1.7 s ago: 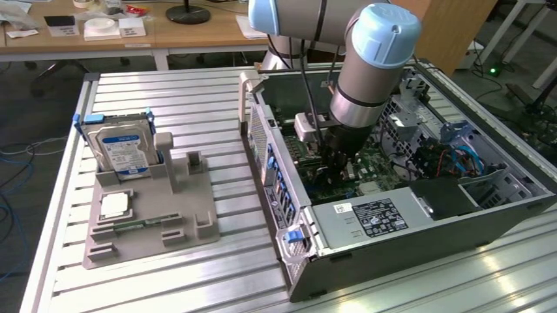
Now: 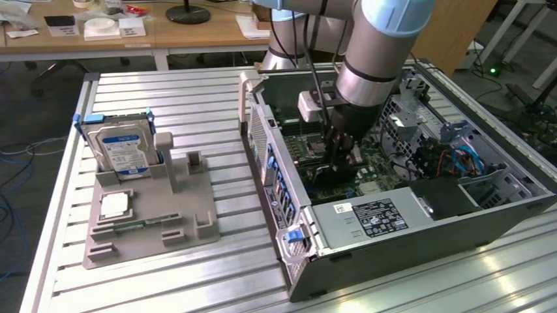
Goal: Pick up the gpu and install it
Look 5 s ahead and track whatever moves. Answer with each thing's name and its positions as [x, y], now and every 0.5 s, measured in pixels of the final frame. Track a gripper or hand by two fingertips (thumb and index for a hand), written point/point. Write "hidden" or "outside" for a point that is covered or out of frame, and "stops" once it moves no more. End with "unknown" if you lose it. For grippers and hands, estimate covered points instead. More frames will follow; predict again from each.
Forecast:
gripper: [326, 165]/[331, 175] [327, 161]/[332, 172] [329, 157]/[334, 167] [329, 158]/[333, 166] [331, 162]/[331, 162] [331, 162]/[331, 162] [331, 162]/[331, 162] [331, 162]/[331, 162] [329, 162]/[329, 162] [326, 162]/[326, 163] [322, 163]/[322, 163]

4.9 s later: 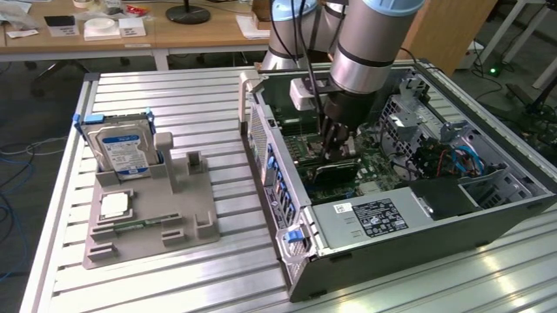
gripper: [323, 163]/[323, 163] [319, 164]/[319, 165] [318, 165]/[318, 165] [314, 166]/[314, 166] [313, 166]/[314, 166] [313, 167]/[313, 167] [312, 167]/[312, 168] [312, 168]/[312, 169] [311, 170]/[311, 170] [311, 169]/[311, 169] [312, 163]/[312, 164]

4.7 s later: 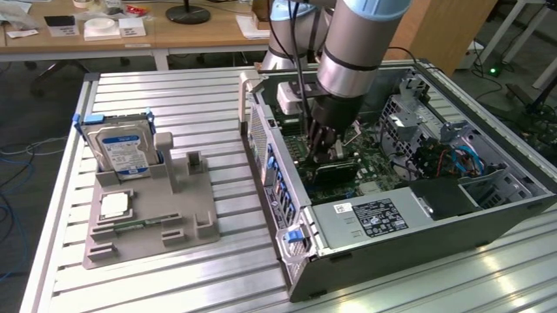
gripper: [312, 166]/[312, 166] [312, 163]/[312, 164] [318, 163]/[318, 163] [327, 162]/[327, 162] [335, 161]/[335, 161] [341, 160]/[341, 160] [342, 160]/[342, 160] [342, 160]/[342, 160] [342, 160]/[342, 160] [345, 153]/[345, 153] [344, 152]/[344, 152]

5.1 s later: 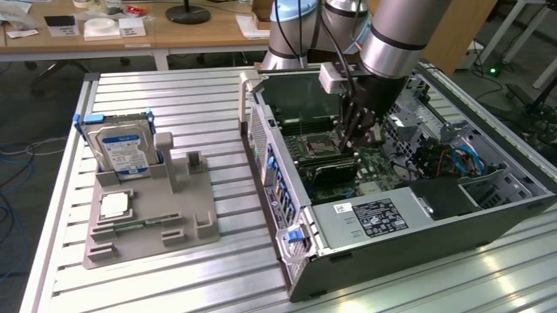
black graphics card: [331, 176] [331, 176] [331, 176] [331, 176] [331, 176] [331, 176] [331, 176] [331, 176] [331, 175] [331, 173] [348, 150]
hand on the right: outside outside outside outside [419, 180]/[409, 166] [372, 180]/[363, 166] [314, 181]/[306, 166] [303, 182]/[296, 168] [303, 182]/[298, 170] [303, 182]/[298, 170] [333, 163]/[323, 148]
gripper: [344, 152]/[344, 152] [341, 149]/[341, 149] [336, 142]/[336, 143] [329, 134]/[329, 134] [321, 123]/[321, 123] [313, 112]/[313, 112] [308, 103]/[308, 103] [304, 97]/[304, 97] [303, 93]/[302, 93] stops

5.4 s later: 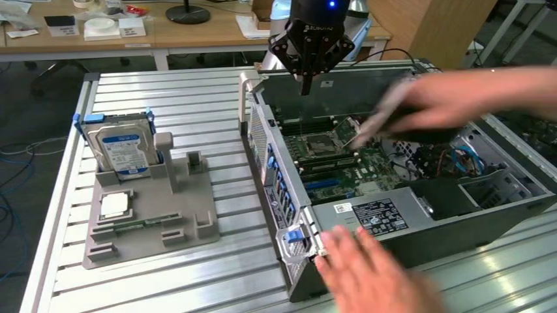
black graphics card: [411, 121] [200, 183] stops
gripper: [302, 93]/[302, 93] [301, 93]/[301, 93] [301, 93]/[301, 93] [301, 93]/[300, 93] [300, 93]/[300, 93] [298, 93]/[298, 93] [298, 93]/[297, 93] [295, 93]/[295, 93] [291, 94]/[290, 94] [287, 94]/[287, 94] [284, 94]/[284, 94]

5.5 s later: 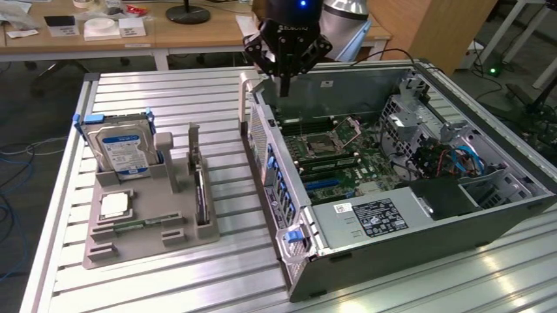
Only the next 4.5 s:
gripper: [281, 94]/[281, 94] [278, 95]/[277, 95] [274, 95]/[274, 95] [271, 95]/[271, 95] [271, 95]/[271, 95] [271, 95]/[271, 95] [273, 95]/[273, 95] [281, 94]/[280, 95] [294, 94]/[293, 94] [306, 93]/[306, 93]

